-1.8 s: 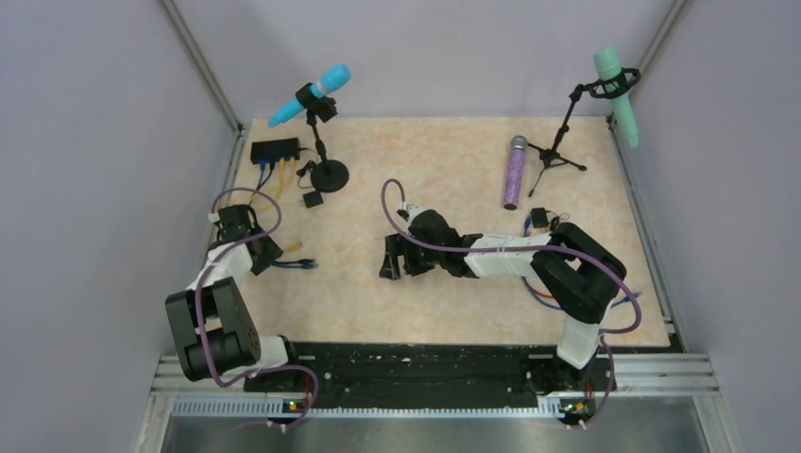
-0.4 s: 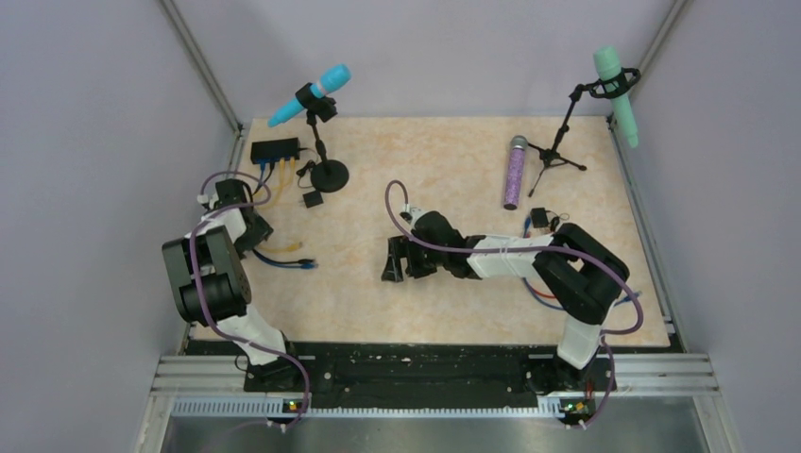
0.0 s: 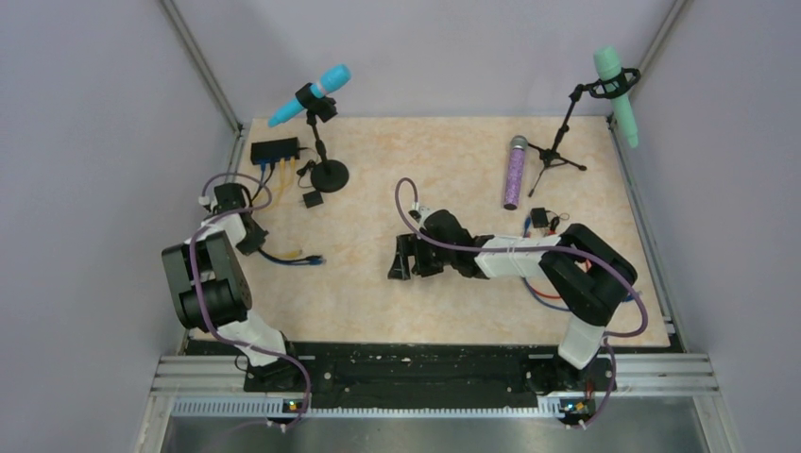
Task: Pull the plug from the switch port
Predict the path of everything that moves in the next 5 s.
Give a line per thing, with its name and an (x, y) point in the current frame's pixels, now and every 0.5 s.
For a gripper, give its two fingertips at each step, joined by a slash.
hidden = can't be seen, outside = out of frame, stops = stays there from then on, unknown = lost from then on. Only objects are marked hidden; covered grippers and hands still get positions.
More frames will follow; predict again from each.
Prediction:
black network switch: (275, 151) (268, 171) (265, 185) (265, 185) (265, 185) (265, 185) (265, 185) (268, 187) (283, 205) (291, 238) (294, 246)
black power adapter with cord: (309, 188) (309, 188) (313, 189) (313, 189) (313, 189) (313, 189) (313, 189) (315, 190) (327, 197) (350, 216) (361, 226)
blue ethernet cable: (268, 228) (290, 248) (300, 263) (300, 263) (300, 263) (300, 263) (300, 263) (302, 265) (316, 285) (331, 319) (329, 322)
black ethernet cable: (272, 226) (294, 254) (308, 259) (308, 259) (308, 259) (308, 259) (308, 259) (310, 262) (326, 282) (340, 318) (338, 320)
yellow ethernet cable: (274, 218) (299, 234) (314, 239) (314, 239) (314, 239) (314, 239) (314, 239) (315, 241) (321, 261) (333, 302) (333, 315)
yellow ethernet cable: (260, 198) (263, 214) (286, 240) (288, 240) (289, 240) (289, 240) (289, 240) (290, 242) (300, 258) (311, 294) (307, 302)
robot's left gripper: (259, 248)/(259, 248) (291, 269)/(291, 269) (305, 286)/(327, 271) (283, 243)/(316, 224) (233, 219)/(264, 199) (232, 199)/(259, 181) (226, 176)/(253, 160) (238, 186)/(265, 173) (260, 193)/(290, 189) (264, 229)/(294, 222) (260, 244)/(292, 230)

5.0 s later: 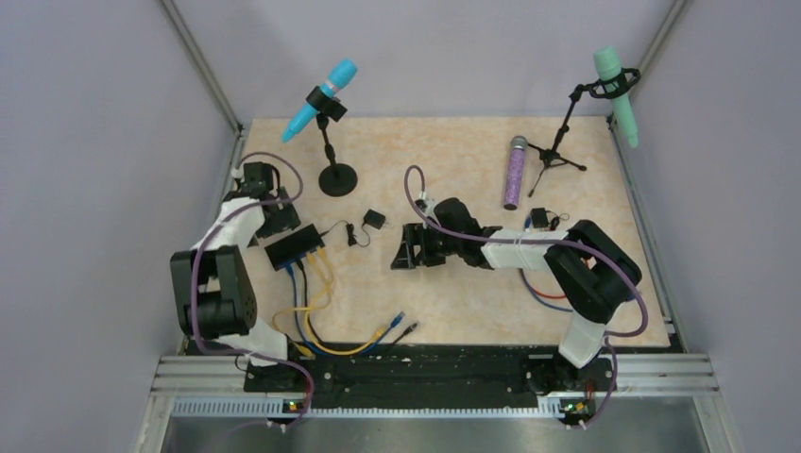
black network switch: (294, 247) (295, 245) (295, 243) (299, 240) (318, 239) (367, 236) (374, 235) (372, 233) stops
black power adapter with cord: (362, 226) (362, 226) (362, 226) (363, 227) (377, 231) (428, 244) (435, 246) stops
blue ethernet cable: (329, 322) (330, 322) (330, 322) (332, 321) (335, 320) (346, 316) (348, 315) (348, 315) (348, 315) (353, 315) (355, 313)
black ethernet cable: (338, 320) (339, 320) (339, 320) (340, 320) (343, 319) (353, 316) (355, 315) stops
yellow ethernet cable: (333, 315) (334, 315) (334, 314) (336, 313) (340, 311) (356, 308) (359, 309) (359, 309) (359, 309) (365, 308) (367, 308)
yellow ethernet cable: (307, 303) (309, 302) (309, 301) (310, 299) (320, 299) (355, 298) stops
robot's left gripper: (258, 243)/(290, 228) (255, 267)/(280, 241) (262, 272)/(281, 245) (275, 261)/(291, 241) (293, 256)/(308, 241) (344, 249)/(360, 238) (345, 253)/(366, 239) (311, 272)/(341, 255) (327, 291)/(356, 279) (348, 298)/(371, 284) (339, 286)/(363, 269)
robot's right gripper: (393, 265)/(412, 262) (337, 241)/(354, 234) (313, 238)/(327, 230) (312, 242)/(321, 236) (334, 245)/(343, 241) (386, 244)/(395, 243) (388, 244)/(402, 242) (387, 247)/(404, 242) (406, 284)/(422, 279) (409, 279)/(427, 275) (425, 237)/(447, 233)

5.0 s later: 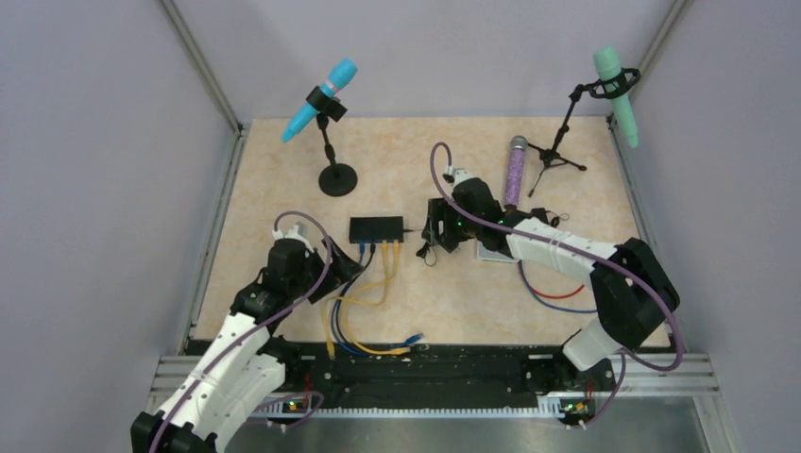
black network switch: (377, 229) (377, 229) (377, 229) (377, 229) (377, 229) (377, 229) (376, 230) (371, 237) (368, 241) stops
robot's left gripper: (337, 285)/(362, 268) (320, 246)/(355, 241) (346, 188)/(368, 216) (359, 192)/(373, 222) (370, 195)/(377, 226) (375, 209)/(378, 239) (376, 217)/(380, 241) (370, 225)/(377, 246) (365, 230)/(374, 251) stops
robot's right gripper: (425, 234)/(447, 231) (408, 218)/(429, 221) (411, 201)/(427, 214) (409, 202)/(425, 215) (420, 203)/(435, 219) (424, 208)/(437, 224) (422, 207)/(434, 222) (418, 212)/(429, 227) (399, 233)/(409, 246) (395, 226)/(400, 236) (399, 232)/(400, 237)

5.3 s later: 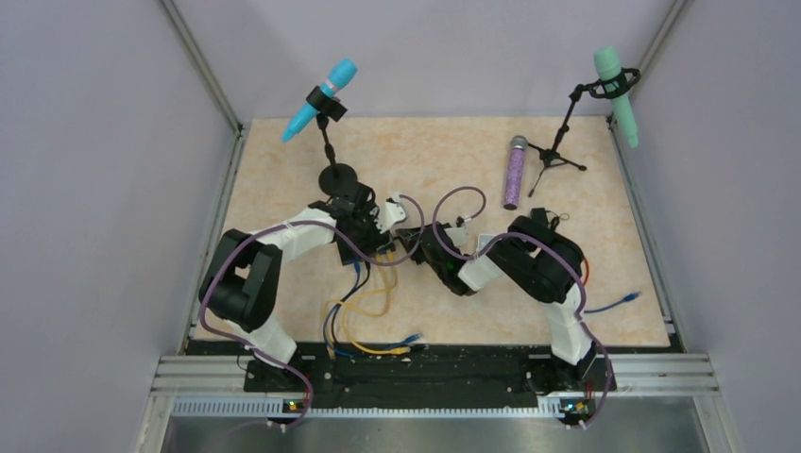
black power adapter with cord: (434, 245) (434, 245) (434, 245) (434, 245) (434, 245) (434, 245) (434, 245) (435, 245) (437, 241) (439, 232) (438, 226)
robot's left gripper: (363, 234)/(373, 255) (361, 234)/(372, 254) (360, 234)/(371, 255) (362, 238)/(372, 259) (364, 238)/(374, 259) (361, 238)/(372, 258) (362, 238)/(372, 258) (356, 236)/(367, 257) (356, 238)/(367, 259) (356, 233)/(370, 262) (344, 208)/(365, 236)
robot's right gripper: (398, 232)/(399, 236) (394, 231)/(396, 236) (393, 234)/(393, 235) (398, 240)/(398, 240) (400, 239)/(400, 239) (396, 240)/(396, 240) (397, 240)/(397, 241) (408, 241)/(409, 242) (410, 220)/(410, 220) (410, 206)/(414, 210) (419, 216)/(429, 220)

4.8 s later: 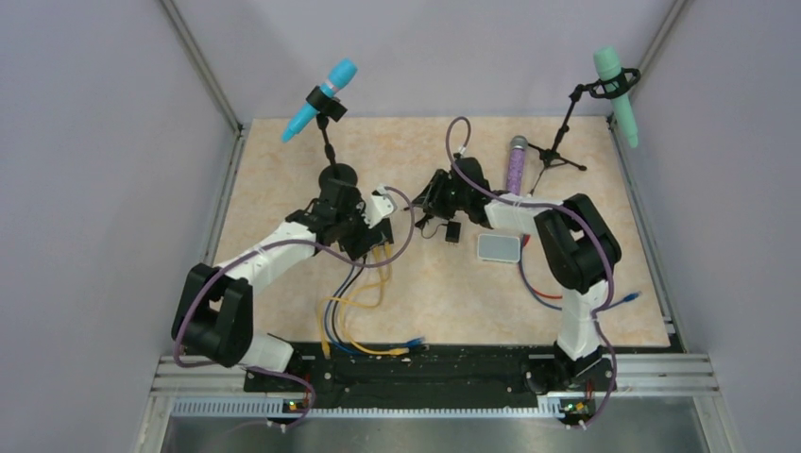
robot's left gripper: (350, 219)/(367, 248) (328, 198)/(359, 220) (305, 227)/(342, 228) (304, 247)/(340, 243) (327, 204)/(360, 222) (347, 218)/(362, 247) (362, 210)/(373, 240) (362, 221)/(370, 247) (361, 221)/(369, 245) (361, 224)/(368, 246) (359, 228)/(367, 250)
robot's right gripper: (414, 204)/(423, 209) (431, 233)/(441, 235) (436, 246)/(447, 248) (420, 251)/(430, 252) (390, 252)/(398, 257) (389, 253)/(395, 258) (389, 252)/(394, 258) (389, 251)/(394, 257) (389, 251)/(394, 257) (387, 249)/(392, 255) (384, 245)/(388, 250)

